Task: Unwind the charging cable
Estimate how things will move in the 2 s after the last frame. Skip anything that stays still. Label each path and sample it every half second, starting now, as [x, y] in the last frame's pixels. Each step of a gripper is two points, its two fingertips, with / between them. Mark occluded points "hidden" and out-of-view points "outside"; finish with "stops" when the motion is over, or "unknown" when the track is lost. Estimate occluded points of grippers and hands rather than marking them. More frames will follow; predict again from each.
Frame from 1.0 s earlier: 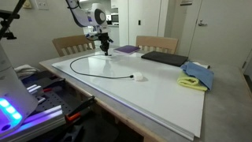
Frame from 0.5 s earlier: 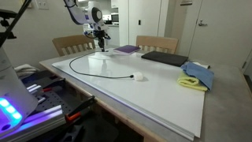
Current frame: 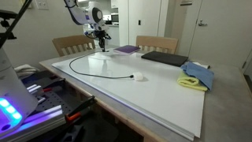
gripper: [104, 51]/[104, 51] [101, 48]/[101, 48] [95, 47]/[95, 47] [92, 49]/[90, 48] [99, 45]/[94, 43]

